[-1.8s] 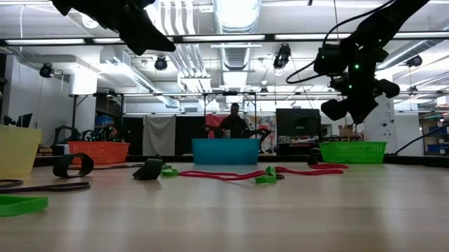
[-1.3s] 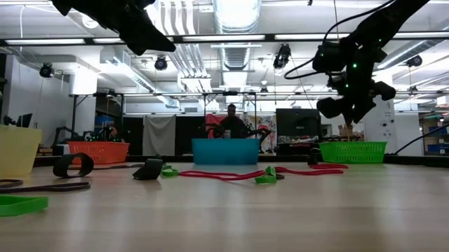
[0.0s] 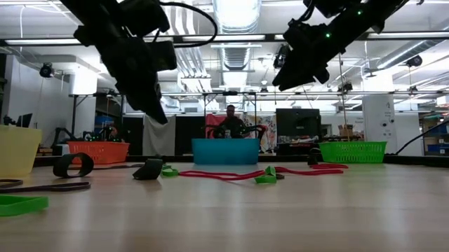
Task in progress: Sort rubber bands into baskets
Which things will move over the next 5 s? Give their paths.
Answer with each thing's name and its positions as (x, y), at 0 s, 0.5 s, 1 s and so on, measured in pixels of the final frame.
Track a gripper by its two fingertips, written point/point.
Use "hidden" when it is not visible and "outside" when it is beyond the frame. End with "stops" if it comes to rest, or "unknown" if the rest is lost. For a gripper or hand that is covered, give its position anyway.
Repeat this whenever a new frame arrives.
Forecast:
green rubber band: (169, 172) (169, 172) (169, 172) (169, 171) (161, 161) (137, 116) (114, 128) (107, 139) hidden hidden hidden
robot's left gripper: (163, 122)/(163, 122) (163, 133)/(163, 132) (166, 161)/(167, 162) (164, 173)/(164, 174) (165, 158)/(165, 158) (145, 108)/(145, 108) (105, 120)/(105, 120) (97, 127)/(97, 127) (92, 126)/(95, 130) (94, 125)/(101, 132) (131, 119)/(132, 121)
robot's right gripper: (274, 84)/(280, 87) (292, 108)/(297, 111) (290, 108)/(295, 111) (289, 107)/(294, 110) (289, 107)/(294, 110) (286, 104)/(291, 107) (283, 101)/(288, 104) (283, 100)/(288, 104) (283, 100)/(288, 104) (283, 100)/(288, 104) (280, 97)/(285, 100)

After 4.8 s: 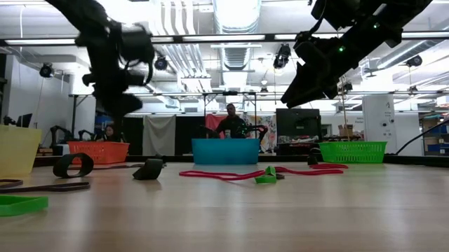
thin dark rubber band: (100, 167) (100, 167) (100, 167) (100, 167) (102, 164) (127, 135) (162, 105) (181, 106) (187, 99) (192, 93) (195, 89)
robot's left gripper: (114, 116)/(120, 122) (131, 132)/(129, 133) (112, 159)/(111, 162) (102, 171)/(103, 175) (105, 168)/(105, 168) (133, 121)/(133, 121) (171, 81)/(171, 81) (187, 89)/(187, 89) (194, 76)/(194, 76) (198, 66)/(198, 66) (198, 66)/(199, 65)
robot's right gripper: (283, 100)/(288, 104) (278, 92)/(282, 96) (278, 93)/(283, 97) (279, 94)/(283, 98) (281, 97)/(285, 101) (276, 92)/(280, 95) (245, 77)/(248, 79) (214, 81)/(221, 81) (197, 80)/(207, 82) (185, 82)/(194, 83) (189, 84)/(189, 84)

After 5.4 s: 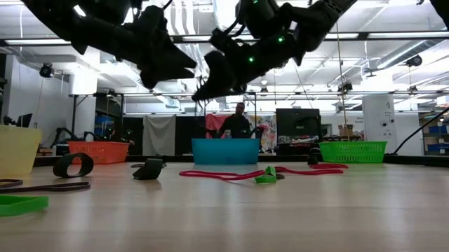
thin dark rubber band: (199, 104) (256, 125) (330, 129) hidden hidden hidden hidden hidden hidden hidden hidden
robot's left gripper: (193, 75)/(195, 66) (172, 77)/(174, 68) (173, 83)/(176, 74) (175, 84)/(177, 76) (175, 88)/(178, 80) (163, 105)/(167, 98) (149, 118)/(154, 113) (152, 122)/(160, 122) (152, 149)/(160, 150) (154, 156)/(165, 158) (156, 161)/(161, 162)
robot's right gripper: (194, 98)/(194, 98) (259, 117)/(259, 117) (329, 119)/(329, 119) (346, 130)/(347, 129) (341, 133)/(348, 129) (307, 130)/(314, 127) (279, 105)/(284, 105) stops

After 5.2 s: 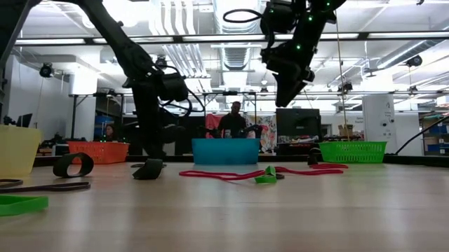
wide black rubber band: (159, 159) (180, 146) (200, 134) (217, 124) hidden hidden hidden hidden hidden hidden hidden
red rubber band: (303, 171) (303, 171) (303, 171) (303, 171) (303, 171) (303, 171) (303, 171) (303, 171) (305, 169) (300, 151) (247, 93)
robot's left gripper: (156, 161)/(157, 162) (168, 129)/(168, 129) (212, 98)/(212, 98) (216, 119)/(217, 118) (214, 118)/(219, 115) (201, 88)/(203, 84) (176, 58)/(175, 51) (173, 62)/(173, 54) (177, 59)/(177, 51) (187, 68)/(187, 61) (187, 52)/(185, 43)
robot's right gripper: (279, 106)/(283, 105) (286, 115)/(290, 114) (290, 116)/(293, 115) (293, 117)/(296, 116) (292, 117)/(295, 116) (306, 132)/(306, 133) (286, 141)/(287, 141) (293, 168)/(295, 166) (293, 191)/(293, 190) (279, 141)/(279, 141) (246, 72)/(246, 72)

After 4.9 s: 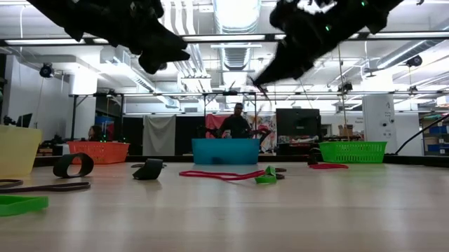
red rubber band: (256, 100) (213, 67) (198, 45) (185, 37) (186, 46) (182, 54) (100, 74) hidden hidden hidden hidden
robot's left gripper: (188, 55)/(186, 47) (191, 43)/(189, 33) (192, 47)/(190, 38) (200, 44)/(196, 31) (195, 39)/(195, 38) (192, 45)/(192, 45) (125, 71)/(125, 71) outside outside outside (114, 62)/(111, 59)
robot's right gripper: (255, 84)/(255, 84) (216, 50)/(216, 50) (191, 23)/(191, 23) (184, 19)/(184, 19) (185, 23)/(185, 23) (187, 39)/(190, 41) (195, 62)/(201, 64) (199, 70)/(204, 72) (201, 76)/(206, 77) (205, 83)/(209, 84) (249, 121)/(252, 120)

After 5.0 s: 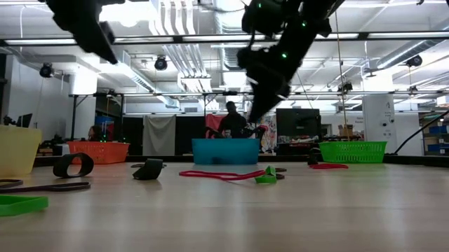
red rubber band: (328, 166) (328, 166) (328, 166) (327, 166) (322, 164) (248, 106) (211, 70) (208, 72) (206, 74) (166, 77) (62, 88)
robot's left gripper: (114, 62)/(111, 59) (125, 63)/(122, 62) (148, 64)/(145, 62) (157, 64)/(154, 61) (170, 54)/(167, 50) (184, 56)/(179, 46) (206, 63)/(201, 50) (212, 53)/(211, 52) (211, 53)/(211, 53) (179, 61)/(179, 61) (98, 69)/(98, 69)
robot's right gripper: (249, 121)/(252, 120) (322, 148)/(323, 144) (330, 147)/(332, 145) (335, 172)/(331, 169) (325, 166)/(325, 166) (241, 97)/(241, 97) (210, 69)/(210, 69) (206, 69)/(206, 69) (206, 70)/(206, 72) (216, 70)/(216, 78) (216, 73)/(217, 80)

